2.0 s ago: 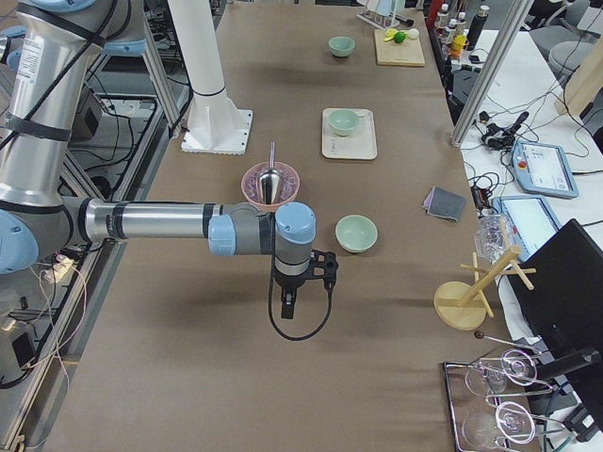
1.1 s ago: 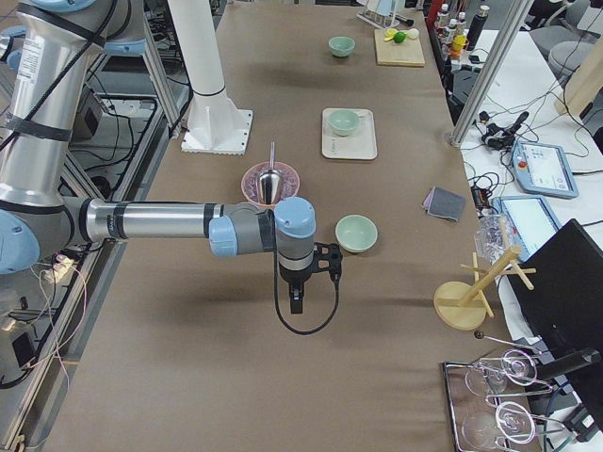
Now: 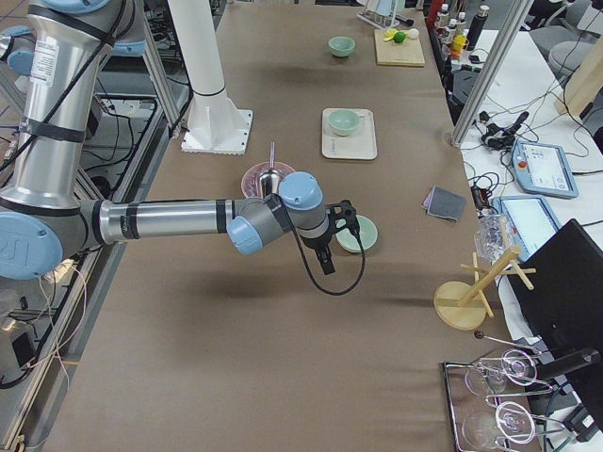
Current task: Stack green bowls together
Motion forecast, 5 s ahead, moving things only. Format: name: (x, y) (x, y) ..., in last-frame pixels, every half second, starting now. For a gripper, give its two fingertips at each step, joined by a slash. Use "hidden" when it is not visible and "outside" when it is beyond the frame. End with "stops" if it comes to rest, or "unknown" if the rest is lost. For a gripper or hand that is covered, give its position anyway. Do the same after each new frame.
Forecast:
light green bowl: (341, 46) (341, 46) (341, 46) (341, 46) (341, 46) (341, 45) (339, 64) (337, 86) (335, 108) (343, 109) (348, 110)
robot's left gripper: outside/(347, 1) (351, 16)/(346, 24) (351, 29)/(346, 36) (348, 35)/(343, 42) (346, 40)/(345, 41) (345, 40)/(345, 41) (342, 49)/(341, 49) (337, 80)/(337, 81) (337, 102)/(337, 102) (342, 103)/(342, 104) (349, 101)/(349, 102)
robot's right gripper: (321, 241)/(330, 269) (317, 241)/(321, 267) (315, 241)/(318, 266) stops

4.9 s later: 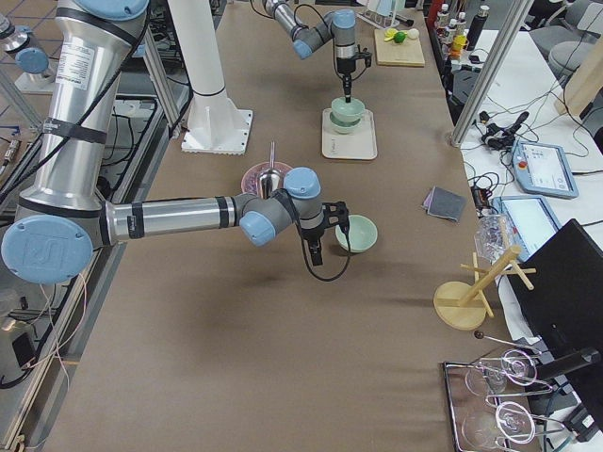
robot's left gripper: (348, 101)/(348, 102) (349, 102)/(349, 103) (348, 103)/(348, 104) (347, 105)/(347, 105) (347, 105)/(347, 106) (347, 105)/(347, 106) (346, 106)/(346, 106) (346, 106)/(346, 107) (346, 104)/(346, 108) (345, 99)/(345, 106) (345, 72)/(342, 81)

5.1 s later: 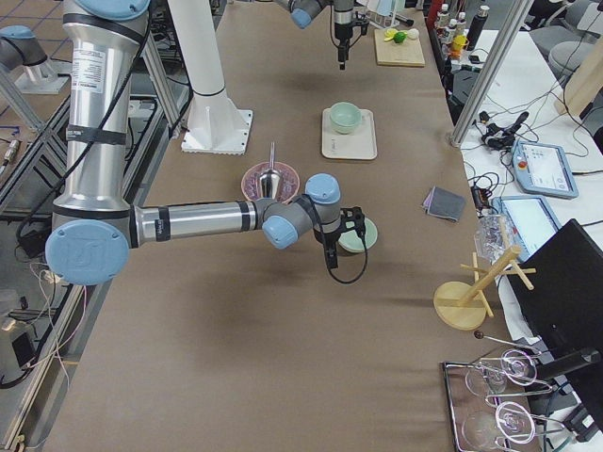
light green bowl: (356, 234) (356, 234) (356, 234) (356, 234) (357, 226) (357, 217) (355, 182) (352, 142) (351, 113) stops
robot's left gripper: (346, 61)/(342, 70) (349, 28)/(343, 36) (348, 24)/(342, 32) (348, 24)/(342, 32) (348, 24)/(342, 32) (348, 24)/(341, 32) (346, 24)/(341, 32) (346, 8)/(343, 17) outside stops
robot's right gripper: (327, 242)/(332, 266) (350, 239)/(354, 263) (359, 241)/(362, 261) (358, 246)/(359, 258) (356, 248)/(356, 255) (358, 234)/(358, 235) (366, 184)/(366, 185) (358, 144)/(358, 145) (346, 123)/(346, 124) stops

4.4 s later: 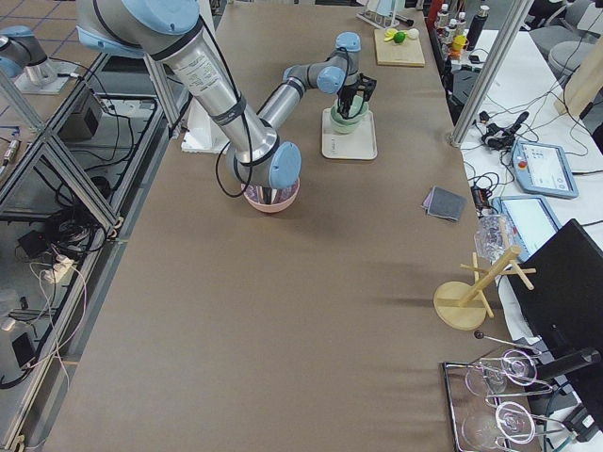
robot's right gripper: (346, 119)/(345, 119) (343, 122)/(343, 122) (341, 122)/(341, 123) (341, 123)/(340, 123) (341, 124)/(341, 125) (343, 121)/(341, 127) (351, 112)/(346, 128) (361, 129)/(361, 147) (358, 174)/(363, 193) (341, 238)/(350, 263) (307, 302)/(313, 335)

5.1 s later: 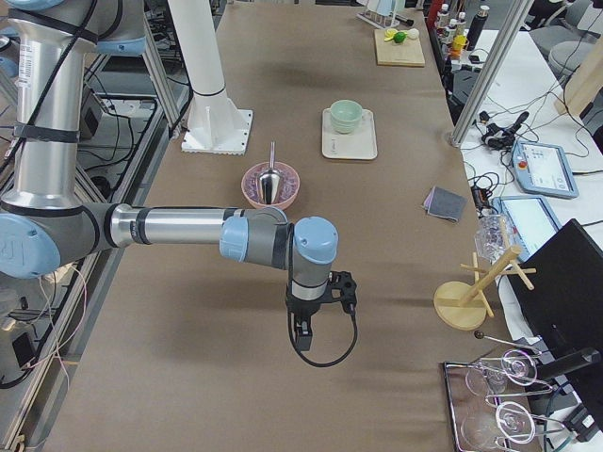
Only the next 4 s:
robot's right gripper: (297, 311)/(301, 345) (290, 320)/(292, 354) (292, 321)/(295, 356) (290, 320)/(293, 355) (288, 323)/(290, 358) (287, 322)/(288, 358) (286, 320)/(288, 355) stops

